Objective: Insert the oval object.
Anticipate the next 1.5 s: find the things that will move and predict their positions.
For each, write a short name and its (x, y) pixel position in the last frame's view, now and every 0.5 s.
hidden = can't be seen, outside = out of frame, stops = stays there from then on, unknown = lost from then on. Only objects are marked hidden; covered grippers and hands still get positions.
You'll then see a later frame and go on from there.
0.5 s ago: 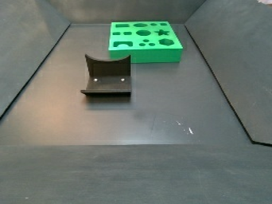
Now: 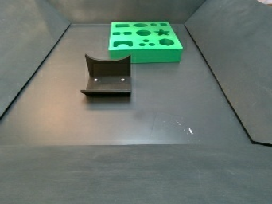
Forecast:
blue oval peg: hidden (140, 5) (141, 10) (140, 13)

